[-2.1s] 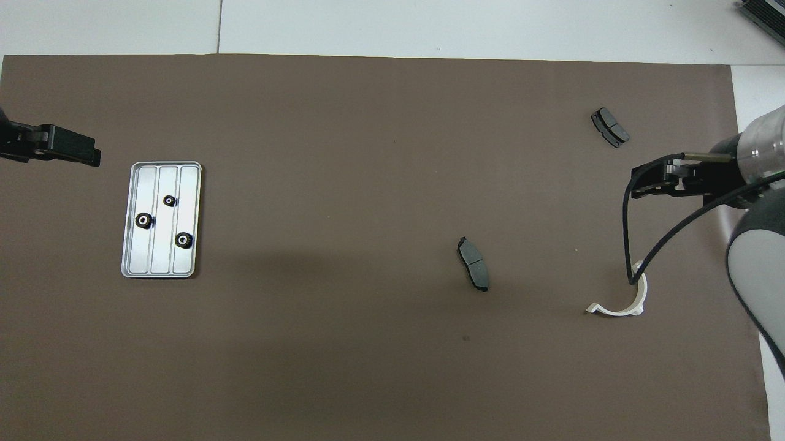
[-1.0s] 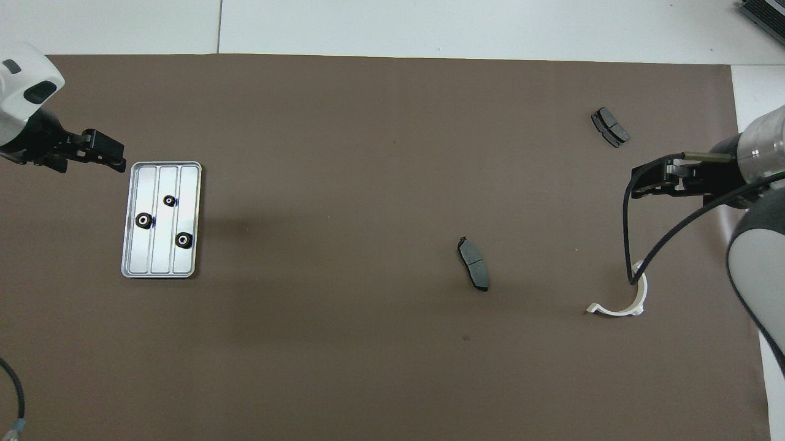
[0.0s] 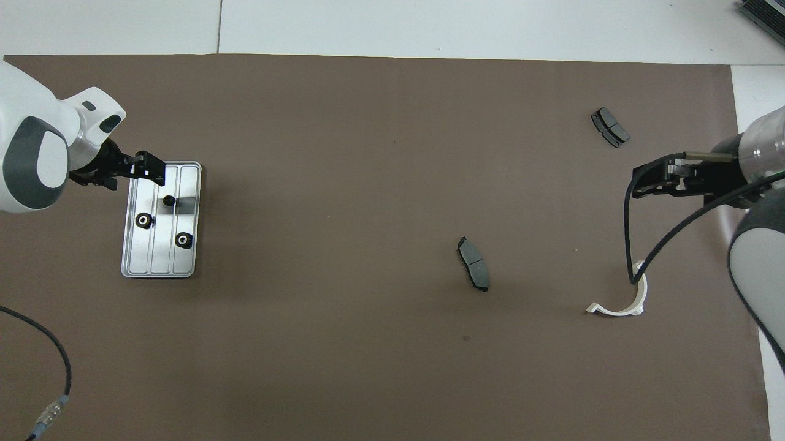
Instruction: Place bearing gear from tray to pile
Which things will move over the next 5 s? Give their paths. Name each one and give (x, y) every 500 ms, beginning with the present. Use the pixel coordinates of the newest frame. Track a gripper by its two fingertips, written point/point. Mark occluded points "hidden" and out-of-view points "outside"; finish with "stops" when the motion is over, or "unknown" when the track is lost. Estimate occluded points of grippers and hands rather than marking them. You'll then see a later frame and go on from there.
small black bearing gear: (169, 200) (169, 200) (169, 200) (169, 200) (169, 200) (169, 198) (173, 183) (238, 185) hidden hidden (356, 205)
robot's left gripper: (176, 190)/(138, 195) (179, 198)/(148, 203) (185, 201)/(160, 205) (183, 202)/(164, 205) (180, 202)/(168, 204) (174, 193)/(163, 194) (204, 180)/(193, 182) (302, 198)/(291, 202) (358, 204)/(349, 210) (372, 197)/(345, 213) (316, 165)/(283, 183)

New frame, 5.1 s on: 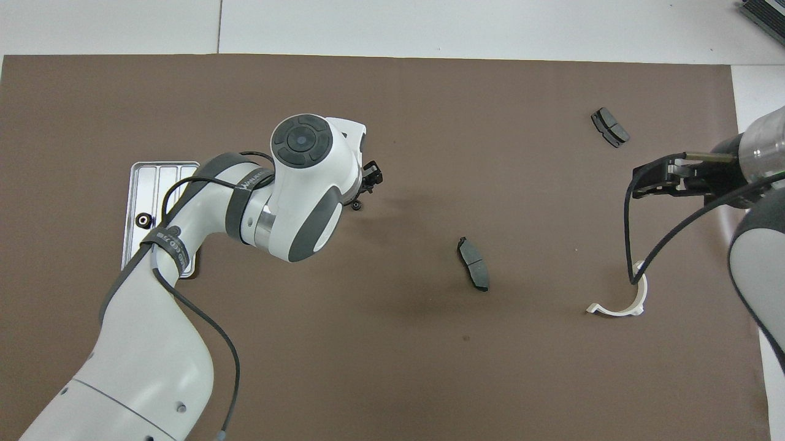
black bearing gear: (143, 221) (143, 221) (143, 221) (143, 221) (143, 221) (143, 221) (143, 221) (143, 221) (144, 221) (142, 212) (138, 192)
robot's left gripper: (296, 159)/(263, 175) (195, 168)/(159, 176) (160, 197)/(126, 199) (149, 208)/(117, 211) (154, 214)/(123, 216) (155, 214)/(123, 217) (166, 216)/(136, 219) (162, 218)/(137, 221) (159, 218)/(142, 220) (152, 205)/(134, 207) (149, 181)/(131, 183)
robot's right gripper: (706, 199)/(638, 191) (686, 204)/(619, 198) (640, 192)/(577, 190) (520, 199)/(466, 197) (447, 204)/(398, 203) (393, 207)/(348, 207) (378, 203)/(335, 204) (378, 201)/(343, 202) (370, 205)/(344, 207) (364, 205)/(344, 206) (362, 198)/(346, 199)

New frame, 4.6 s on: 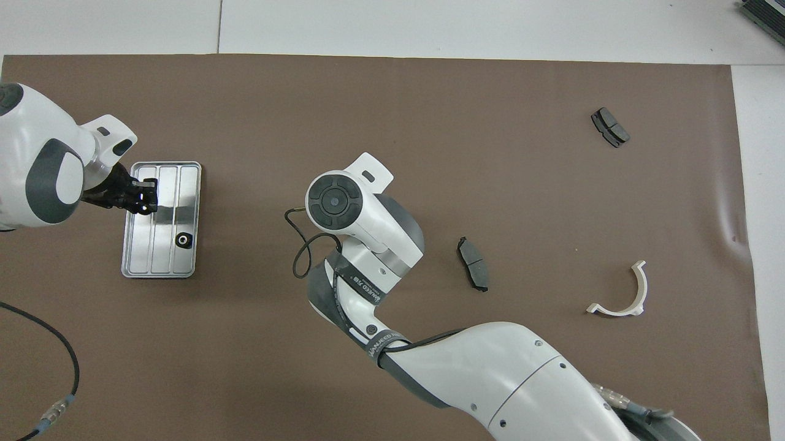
black bearing gear: (140, 207) (137, 186) (156, 183) (232, 181) (303, 182) hidden hidden (381, 221) stops
robot's left gripper: (146, 194)/(129, 196) (152, 181)/(134, 183) (167, 178)/(149, 182) (208, 173)/(190, 179) (321, 178)/(305, 187) (374, 204)/(360, 213) (392, 207)/(370, 221) (340, 171)/(308, 189) (205, 179)/(169, 187) (188, 220)/(155, 225) (195, 238)/(164, 242)
robot's right gripper: (361, 201)/(342, 202) (363, 199)/(346, 200) (361, 197)/(351, 197) (414, 167)/(404, 166) (501, 169)/(490, 168) (542, 179)/(531, 179) (582, 180)/(571, 181) (579, 177)/(568, 178) (566, 165)/(552, 166) (562, 154)/(520, 156) (486, 170)/(440, 169)

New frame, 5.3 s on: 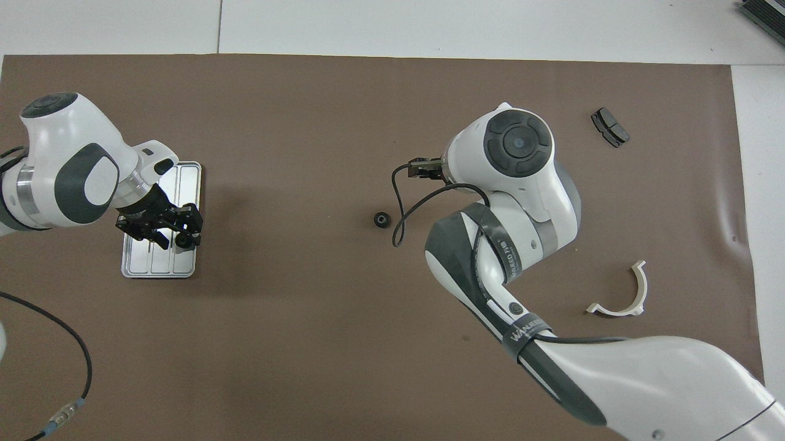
black bearing gear: (381, 221) hidden hidden hidden hidden hidden hidden hidden hidden (606, 208) (606, 208)
robot's left gripper: (196, 239)/(170, 243) (196, 240)/(176, 243) (195, 239)/(177, 241) (193, 229)/(169, 233) (186, 226)/(164, 230) (185, 227)/(162, 233) (188, 224)/(164, 236) stops
robot's right gripper: (445, 182)/(398, 180) (405, 196)/(362, 195) (400, 206)/(358, 206) (403, 217)/(365, 218) (392, 217)/(376, 218) (399, 205)/(384, 205) (476, 180)/(459, 179) (550, 189)/(533, 190) (611, 197)/(595, 200) (619, 203)/(604, 206) (621, 203)/(596, 206)

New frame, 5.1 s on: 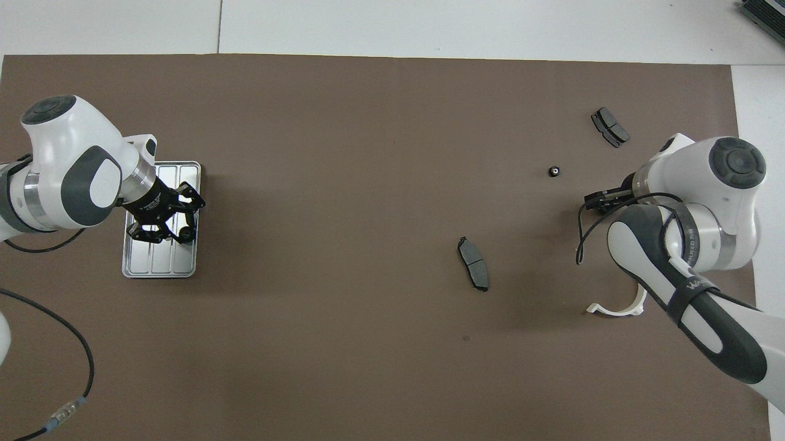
black bearing gear: (186, 234) (173, 200) (250, 196) (316, 202) (358, 210) (364, 213) (364, 213) (364, 213) hidden hidden hidden
robot's left gripper: (192, 225)/(178, 237) (179, 190)/(165, 203) (255, 187)/(240, 198) (334, 192)/(319, 203) (369, 203)/(354, 213) (371, 187)/(344, 204) (282, 145)/(250, 164) (113, 156)/(68, 169) (35, 217)/outside (36, 239)/outside (60, 197)/outside
robot's right gripper: (629, 199)/(593, 204) (638, 180)/(593, 186) (630, 167)/(582, 170) (648, 158)/(593, 156) (655, 163)/(597, 162) (636, 170)/(579, 169) (554, 171)/(501, 170) (474, 178)/(426, 177) (412, 199)/(367, 200) (394, 206)/(351, 208) (392, 201)/(349, 205)

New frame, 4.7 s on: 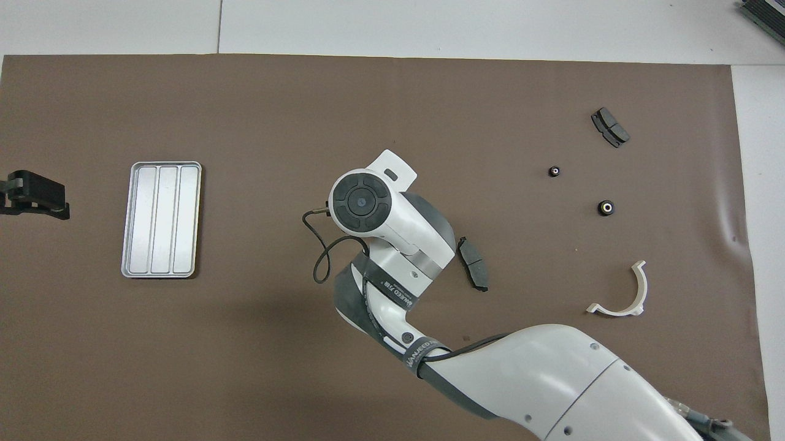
robot's left gripper: (61, 209)/outside (59, 196)/outside (65, 194)/outside (73, 192)/(4, 200) (98, 185)/(30, 190) (105, 185)/(38, 190) (111, 177)/(45, 181) (116, 161)/(51, 165) (108, 156)/(43, 161) (106, 154)/(40, 159) (91, 154)/(26, 161)
robot's right gripper: (392, 204)/(349, 208) (391, 199)/(349, 202) (390, 202)/(349, 207) (385, 207)/(350, 212) (373, 209)/(358, 212) (405, 181)/(390, 182) (480, 154)/(464, 154) (534, 172)/(517, 173) (551, 176)/(535, 177) (558, 174)/(541, 177) (558, 172)/(540, 174)

